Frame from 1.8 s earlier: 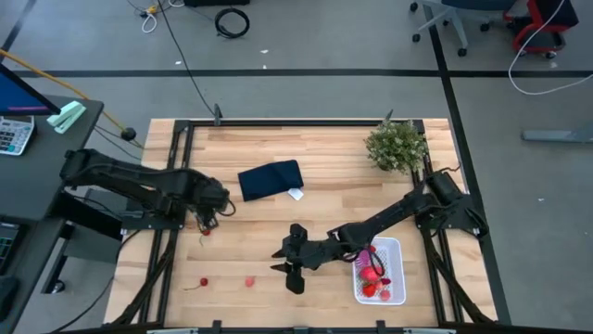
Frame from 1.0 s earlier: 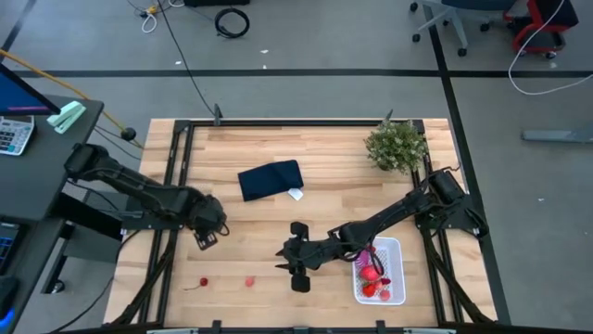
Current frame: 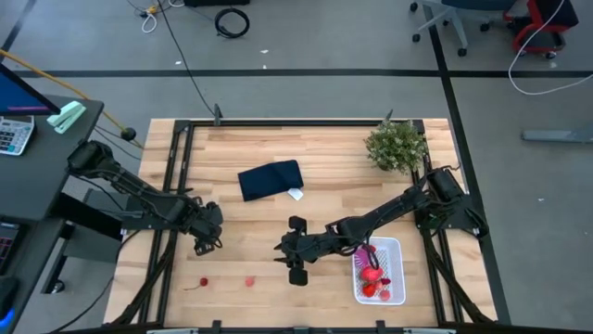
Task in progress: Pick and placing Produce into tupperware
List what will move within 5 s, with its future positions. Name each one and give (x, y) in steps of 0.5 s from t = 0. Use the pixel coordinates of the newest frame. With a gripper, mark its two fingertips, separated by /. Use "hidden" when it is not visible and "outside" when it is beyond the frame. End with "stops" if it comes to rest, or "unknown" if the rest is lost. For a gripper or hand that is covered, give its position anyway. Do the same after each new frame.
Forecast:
dark red cherry: hidden hidden hidden hidden hidden hidden hidden hidden (323, 231) (343, 242) (359, 253)
robot's left gripper: (207, 223)/(210, 237) (207, 223)/(212, 235) (216, 224)/(220, 237) (218, 226)/(220, 239) (210, 223)/(213, 237) (204, 229)/(209, 241) (214, 239)/(215, 242) (281, 239)/(281, 242) (336, 236)/(336, 240) (367, 245)/(366, 250) (364, 253)/(363, 257)
robot's right gripper: (273, 261)/(274, 250) (275, 267)/(275, 256) (276, 269)/(276, 258) (276, 268)/(276, 258) (276, 268)/(276, 258) (276, 268)/(276, 258) (279, 266)/(279, 255) (340, 265)/(343, 256) (380, 289)/(385, 280) (361, 278)/(365, 269) (349, 267)/(354, 257)

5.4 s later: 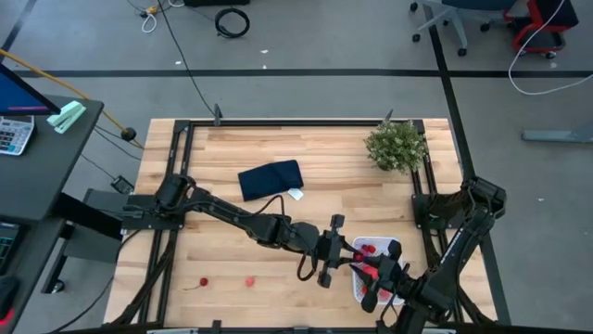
robot's left gripper: (363, 255)/(362, 260) (363, 255)/(362, 261) (363, 255)/(362, 261) (363, 255)/(362, 261) (362, 255)/(361, 261) (362, 255)/(361, 261) (362, 254)/(360, 262) (359, 236)/(356, 254) (298, 191)/(298, 208) (234, 207)/(235, 221) (215, 234)/(218, 246)
robot's right gripper: (349, 264)/(353, 255) (348, 256)/(349, 255) (350, 258)/(350, 258) (350, 262)/(352, 258) (350, 263)/(353, 258) (352, 260)/(354, 256) (353, 260)/(354, 260) (372, 270)/(372, 270) (382, 279)/(384, 277) (364, 271)/(370, 265) (357, 269)/(361, 262)

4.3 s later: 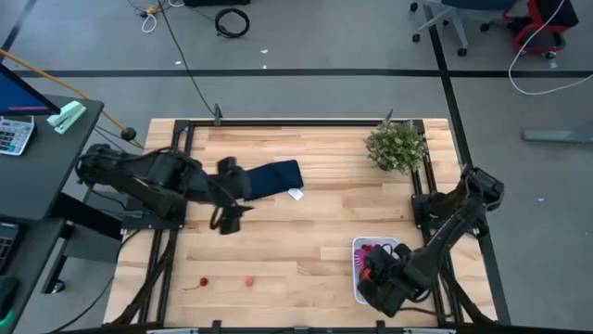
dark red cherry: (204, 281) hidden hidden hidden hidden hidden hidden hidden (298, 241) (301, 239) (304, 238)
robot's left gripper: (254, 191)/(255, 207) (226, 225)/(228, 239) (214, 265)/(215, 279) (199, 271)/(201, 285) (200, 275)/(202, 288) (204, 277)/(206, 289) (206, 277)/(207, 281) (259, 264)/(259, 268) (299, 242)/(299, 246) (304, 239)/(305, 243) (306, 236)/(307, 240)
robot's right gripper: (372, 273)/(377, 268) (357, 268)/(362, 262) (354, 277)/(358, 269) (341, 281)/(344, 273) (337, 278)/(339, 270) (335, 276)/(338, 267) (332, 266)/(335, 258) (329, 257)/(332, 249) (313, 262)/(318, 249) (300, 246)/(307, 231) (298, 243)/(304, 230)

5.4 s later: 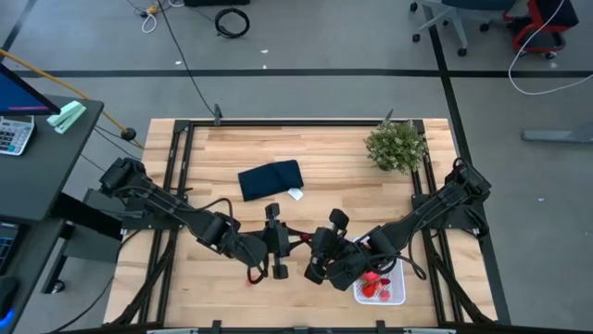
dark red cherry: (306, 238) (314, 234) hidden hidden hidden hidden hidden hidden hidden hidden (359, 279)
small pink fruit: (249, 281) (249, 281) (249, 281) (249, 281) hidden hidden hidden hidden hidden (315, 275) (349, 266)
robot's left gripper: (307, 236)/(307, 240) (306, 233)/(307, 244) (302, 231)/(304, 244) (302, 231)/(304, 245) (273, 258)/(273, 271) (254, 275)/(255, 288) (249, 274)/(252, 286) (249, 276)/(251, 285) (262, 277)/(262, 277) (323, 277)/(323, 277) (344, 264)/(344, 264)
robot's right gripper: (300, 236)/(301, 234) (309, 233)/(309, 232) (361, 260)/(362, 260) (376, 277)/(379, 273) (345, 265)/(349, 259) (331, 267)/(334, 260) (331, 268)/(335, 261) (331, 268)/(335, 261) (331, 268)/(335, 261) (357, 282)/(360, 276) (382, 305)/(383, 298)

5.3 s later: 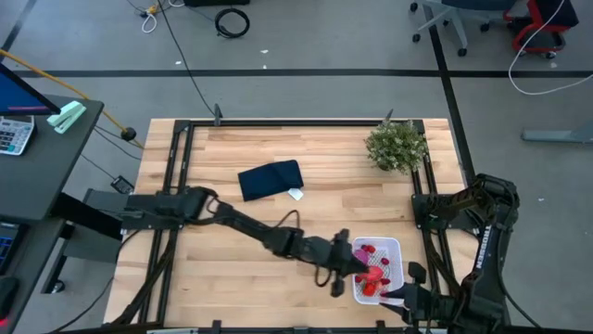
small pink fruit: (368, 270) (376, 282) stops
robot's left gripper: (368, 272)/(368, 273) (378, 276)/(377, 283) (355, 259)/(354, 271) (288, 232)/(288, 244) (219, 195)/(221, 208) (200, 175)/(203, 187) (212, 201)/(212, 210) (222, 209)/(223, 217) (214, 204)/(214, 212) (215, 215)/(213, 224) (214, 229)/(209, 239)
robot's right gripper: (380, 304)/(381, 296) (381, 305)/(381, 297) (383, 310)/(383, 302) (364, 276)/(366, 268) (322, 226)/(325, 219) (288, 180)/(290, 174) (323, 188)/(324, 183) (358, 191)/(357, 186) stops

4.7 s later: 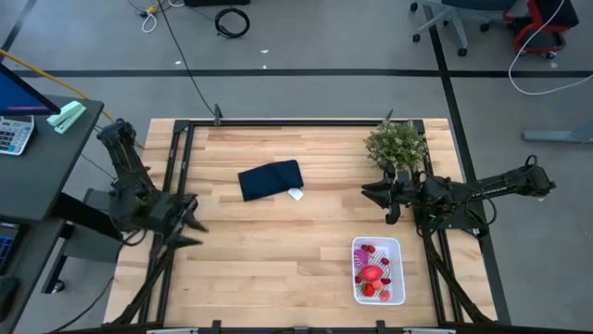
robot's left gripper: (209, 231)/(204, 242) (224, 208)/(221, 219) (233, 204)/(231, 213) (238, 204)/(236, 213) (238, 211)/(235, 221) (237, 216)/(234, 224) (237, 215)/(234, 224) (235, 213)/(232, 222) (231, 210)/(229, 219) (233, 193)/(232, 201) (232, 190)/(232, 197)

